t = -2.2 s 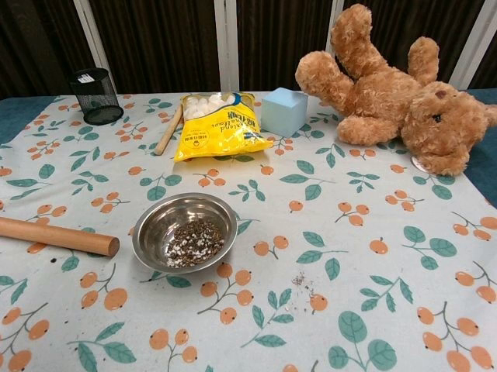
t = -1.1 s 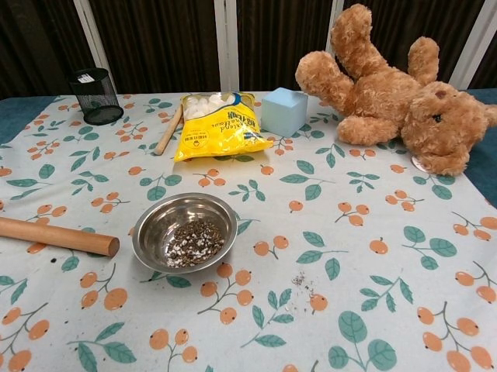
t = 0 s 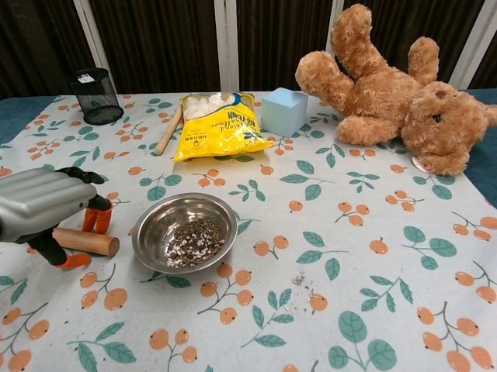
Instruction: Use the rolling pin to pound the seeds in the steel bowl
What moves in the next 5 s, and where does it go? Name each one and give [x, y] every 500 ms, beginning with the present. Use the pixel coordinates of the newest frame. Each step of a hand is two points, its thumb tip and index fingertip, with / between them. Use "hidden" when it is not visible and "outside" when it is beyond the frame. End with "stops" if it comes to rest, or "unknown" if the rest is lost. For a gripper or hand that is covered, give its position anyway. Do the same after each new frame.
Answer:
wooden rolling pin: [45, 235] [41, 236] [39, 240] [36, 241] [30, 218] [16, 163] [26, 102] [110, 97] [168, 111] [181, 140] [186, 160]
left robot hand: [89, 260]/[100, 234] [85, 253]/[93, 235] [85, 254]/[91, 235] [84, 244]/[86, 224] [72, 215]/[73, 193] [45, 144]/[39, 119] [39, 54]/[25, 22] [115, 30]/[96, 5] [169, 46]/[147, 17] [183, 80]/[164, 49] [189, 108]/[173, 76]

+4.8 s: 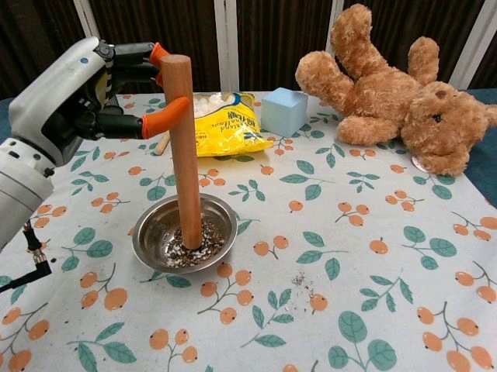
wooden rolling pin: [185, 156] [190, 160] [204, 141] [196, 150] [187, 166] [192, 139] [152, 91] [52, 95] [10, 149] [12, 177] [33, 197]
left robot hand: [187, 101]/[171, 70] [195, 111]/[178, 77] [210, 87]/[192, 49] [203, 99]/[186, 64] [191, 118]/[175, 84] [196, 84]/[177, 48] [157, 25]/[141, 8] [67, 58]/[59, 26] [39, 136]/[37, 113] [43, 176]/[45, 155] [38, 185]/[58, 145]

